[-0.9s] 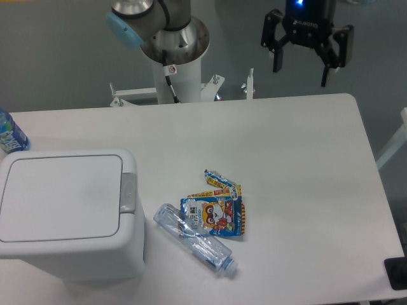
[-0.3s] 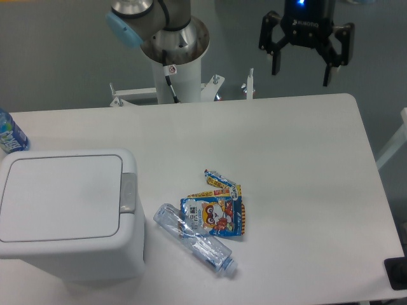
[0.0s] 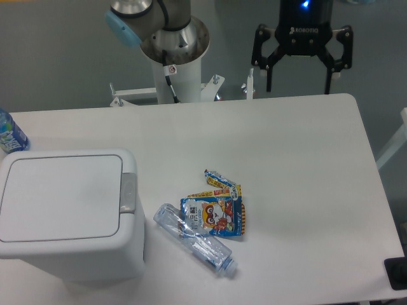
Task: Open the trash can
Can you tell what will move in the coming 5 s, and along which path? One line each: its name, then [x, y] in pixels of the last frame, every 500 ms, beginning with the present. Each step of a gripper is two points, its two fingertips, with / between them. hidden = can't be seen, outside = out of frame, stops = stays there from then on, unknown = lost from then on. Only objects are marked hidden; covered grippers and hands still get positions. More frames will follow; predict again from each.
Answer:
white trash can lid: [62, 198] [62, 198] [62, 198] [62, 198] [62, 198] [62, 198] [62, 198] [62, 198] [36, 187] [11, 177] [10, 185]
gripper: [323, 92]/[270, 90] [299, 112]/[246, 112] [227, 157]/[177, 152] [192, 178]/[143, 172] [185, 190]/[136, 184] [180, 197]/[132, 190] [176, 201]/[128, 194] stops

